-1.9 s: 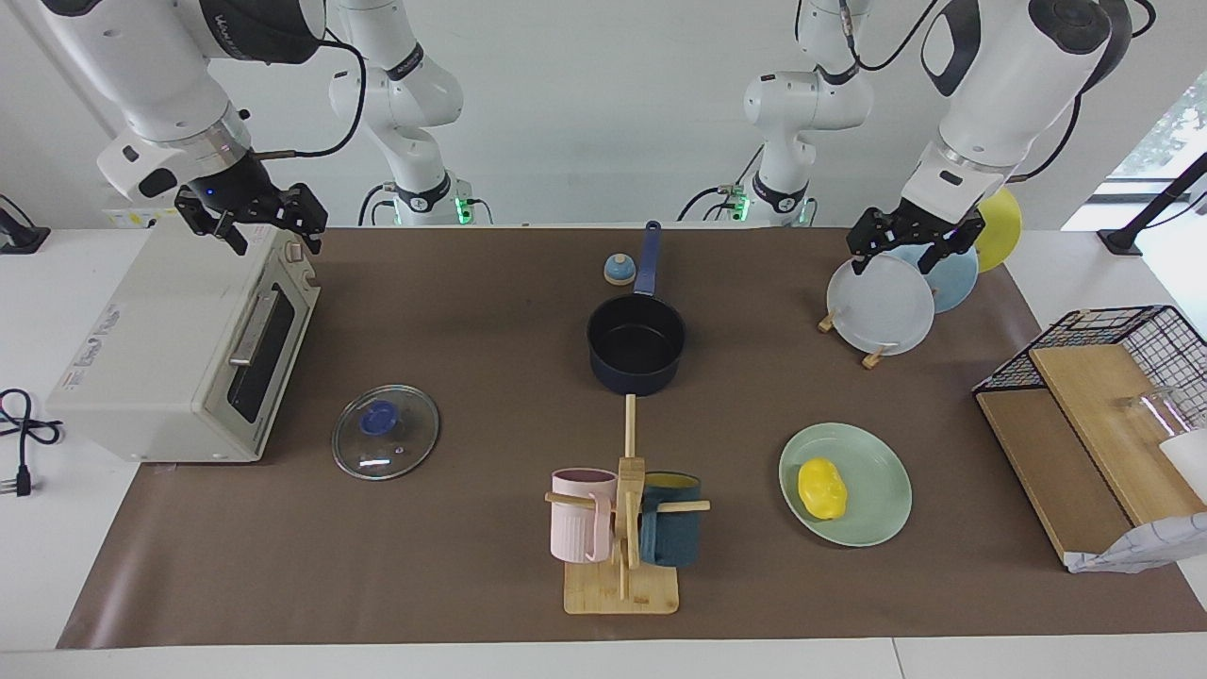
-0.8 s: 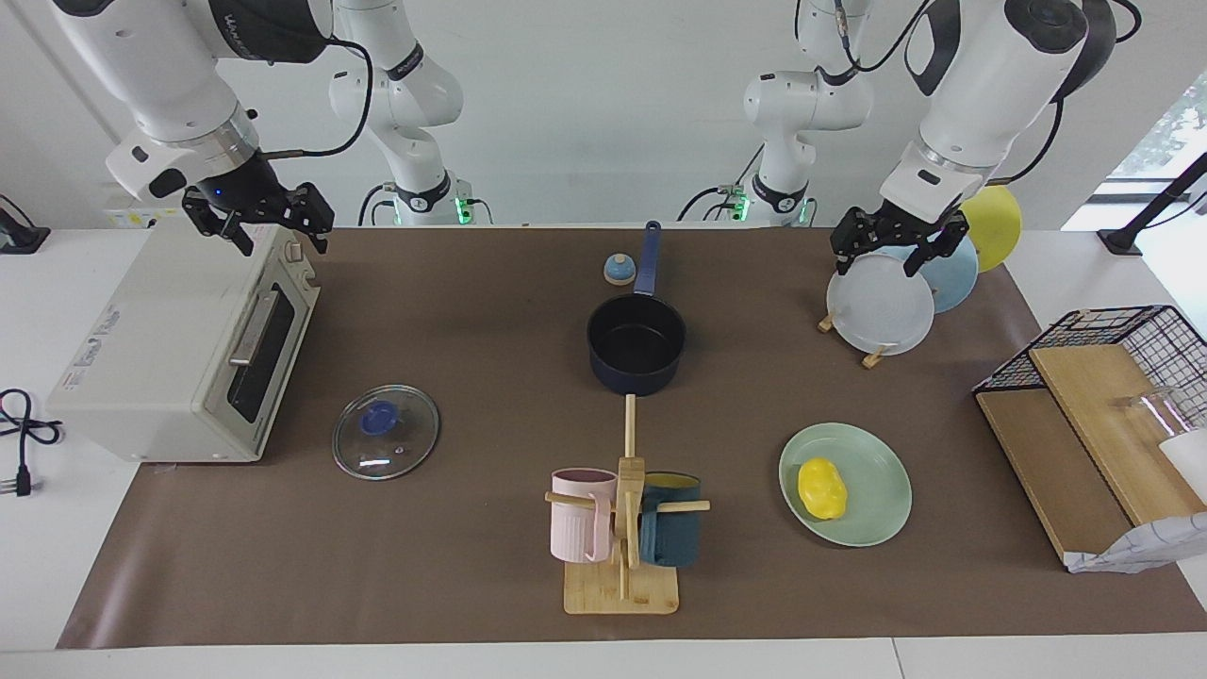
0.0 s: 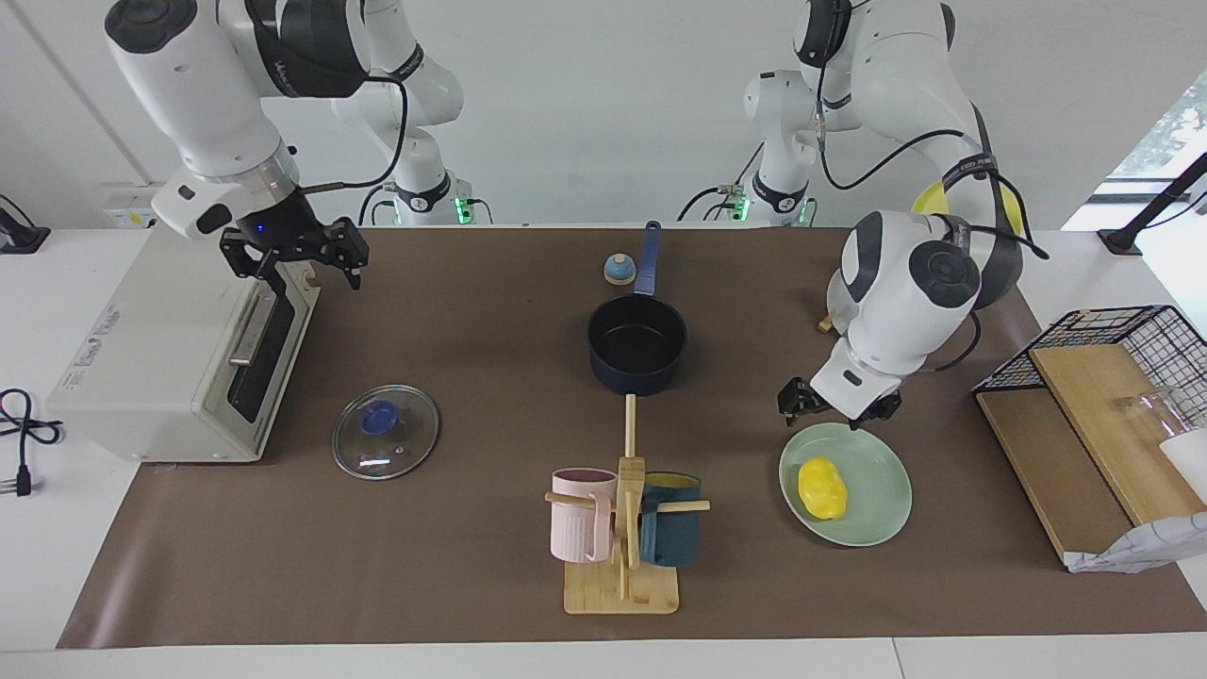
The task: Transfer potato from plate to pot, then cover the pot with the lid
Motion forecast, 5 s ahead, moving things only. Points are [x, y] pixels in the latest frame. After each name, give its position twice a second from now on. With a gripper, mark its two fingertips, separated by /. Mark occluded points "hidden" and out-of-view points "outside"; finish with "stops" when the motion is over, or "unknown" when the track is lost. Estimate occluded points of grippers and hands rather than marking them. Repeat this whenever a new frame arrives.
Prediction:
yellow potato: [822, 488] [822, 488] [822, 488] [822, 488] [822, 488] [825, 489] [830, 491] [833, 489] [818, 392] [737, 317] [663, 309]
glass lid with blue knob: [385, 432] [385, 432] [385, 432] [385, 432] [385, 432] [385, 432] [385, 432] [385, 432] [388, 421] [380, 391] [371, 363]
robot's left gripper: [793, 422]/[851, 425] [794, 463]/[852, 465] [796, 478]/[853, 480] [799, 487]/[855, 486] [797, 489]/[852, 488] [798, 489]/[852, 487] [810, 493]/[851, 491] [813, 488]/[853, 487] [820, 402]/[862, 397] [713, 303]/[753, 295] [631, 313]/[666, 306]
robot's right gripper: [284, 291]/[353, 284] [322, 388]/[386, 379] [360, 411]/[416, 393] [346, 439]/[402, 420] [353, 437]/[408, 424] [353, 435]/[407, 422] [358, 435]/[404, 424] [364, 433]/[400, 425] [365, 428]/[402, 419] [358, 389]/[398, 378] [349, 363]/[391, 354]

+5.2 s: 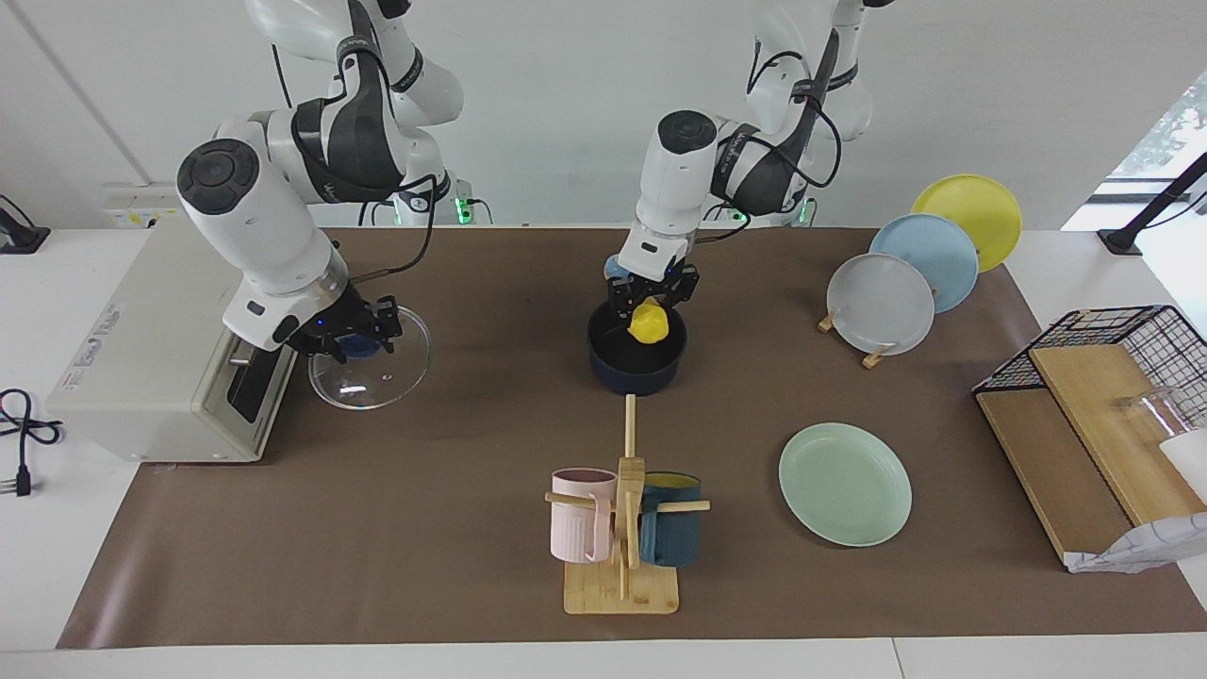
glass lid with blue knob: [368, 356] [373, 356] [379, 356] [381, 356] [382, 356] [399, 354] [494, 337] [603, 324] [643, 326] stops
robot's left gripper: [627, 325]/[661, 318] [617, 332]/[650, 326] [615, 341]/[648, 334] [612, 340]/[648, 333] [610, 340]/[656, 332] [648, 313]/[699, 303] [773, 261]/[832, 256] [860, 253]/[922, 251] [883, 231]/[948, 229] [891, 265]/[955, 264] [886, 257]/[950, 256]
robot's right gripper: [345, 358]/[388, 349] [357, 358]/[399, 348] [357, 357]/[400, 348] [358, 357]/[400, 348] [358, 357]/[400, 348] [367, 356]/[409, 347] [478, 338]/[520, 335] [595, 309]/[633, 306] [631, 323]/[667, 321] [628, 329]/[663, 327] [624, 329]/[659, 328]

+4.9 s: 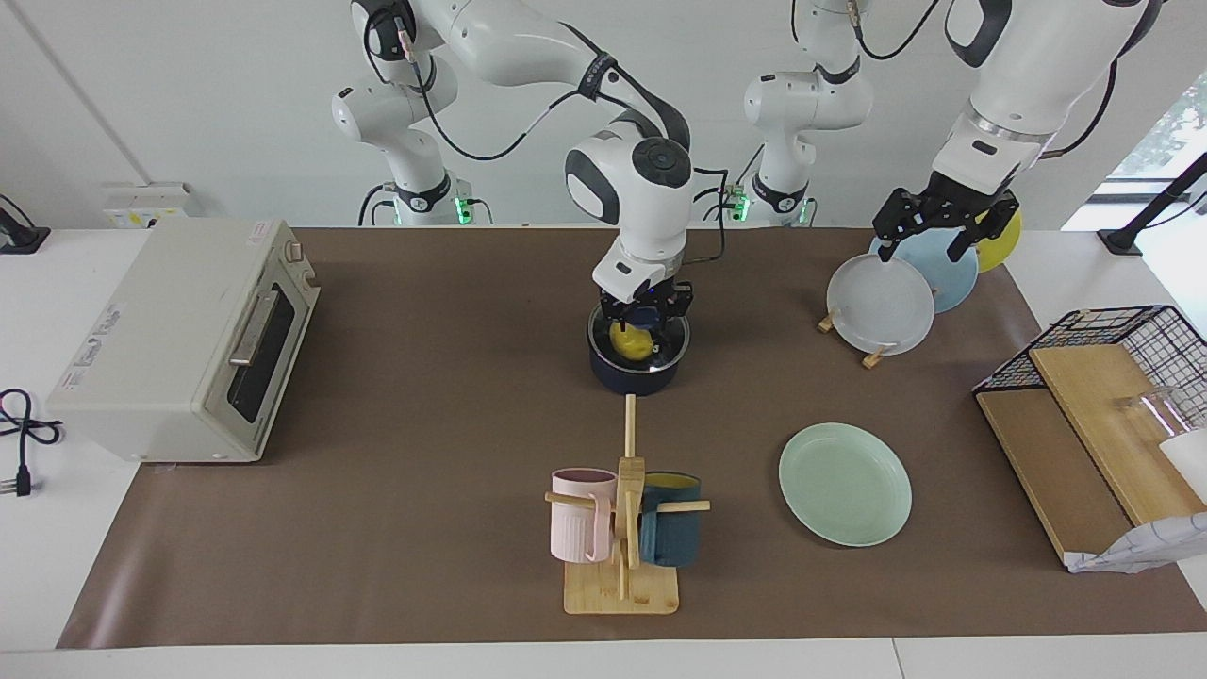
robot's right gripper: [624, 329]/[659, 328] [623, 330]/[658, 329] [622, 330]/[658, 329] [606, 330]/[660, 329] [512, 323]/[574, 323] [379, 295]/[448, 297] [325, 293]/[393, 291] [294, 256]/[362, 254] [283, 258]/[351, 258] [270, 256]/[338, 258] [260, 249]/[328, 250]

